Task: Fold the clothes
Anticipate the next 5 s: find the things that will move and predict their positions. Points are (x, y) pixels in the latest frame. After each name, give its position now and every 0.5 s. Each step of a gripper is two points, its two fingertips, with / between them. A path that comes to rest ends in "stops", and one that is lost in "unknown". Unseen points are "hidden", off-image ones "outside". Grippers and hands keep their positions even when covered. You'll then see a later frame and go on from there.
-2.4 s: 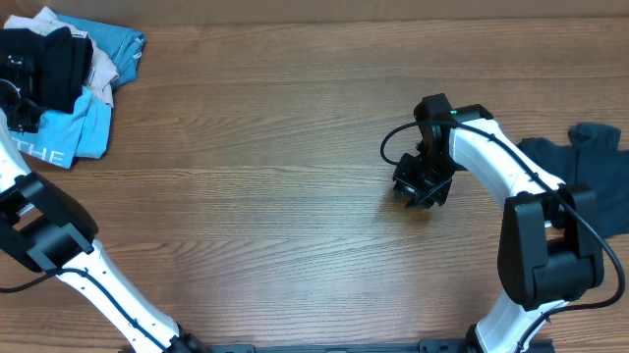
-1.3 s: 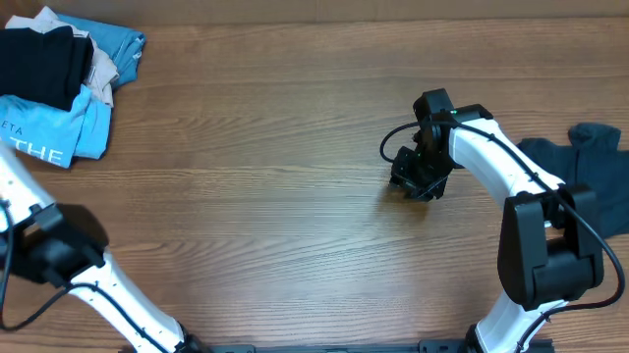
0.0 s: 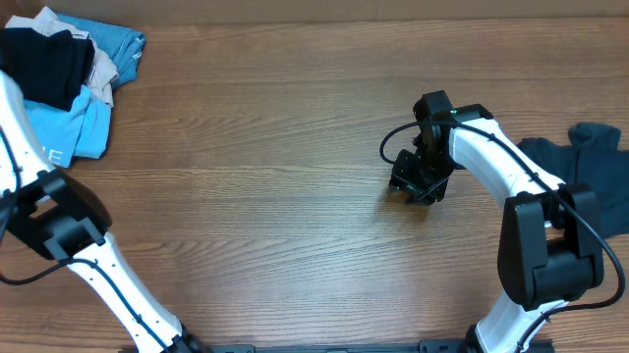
robot's left gripper: outside outside outside/(2, 38) (3, 40)/(31, 22) outside (184, 8)/(236, 21) (170, 21)/(242, 46) (143, 139)/(220, 166) (195, 142)/(248, 145) (206, 132)/(254, 132) (199, 148)/(247, 145)
robot's right gripper: (389, 194)/(406, 202) (388, 193)/(406, 202) (389, 194)/(406, 203) (388, 193)/(405, 202) (415, 120)/(452, 134) (455, 130)/(518, 144) (493, 162)/(564, 179) (476, 142)/(544, 158) (475, 132)/(543, 148) stops

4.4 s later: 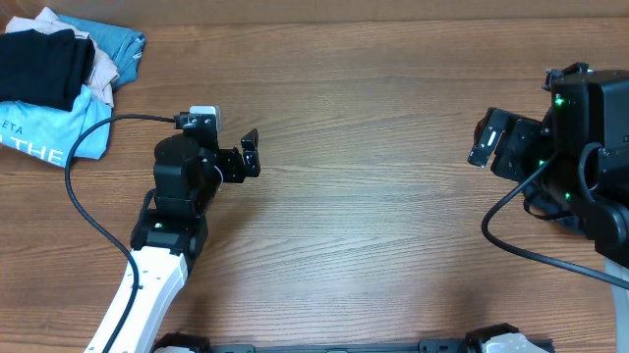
robot's left gripper: (206, 132)/(254, 132) (199, 148)/(248, 145) (198, 148)/(246, 145) (198, 149)/(246, 146) (198, 149)/(246, 146) (198, 152)/(246, 149) (199, 159)/(247, 156) (183, 187)/(232, 183) (170, 213)/(220, 208) (169, 208)/(221, 207) (169, 208)/(221, 207)
robot's right gripper: (475, 132)/(543, 148) (475, 132)/(543, 148) (475, 131)/(542, 148) (468, 165)/(513, 179) (465, 191)/(512, 195) stops

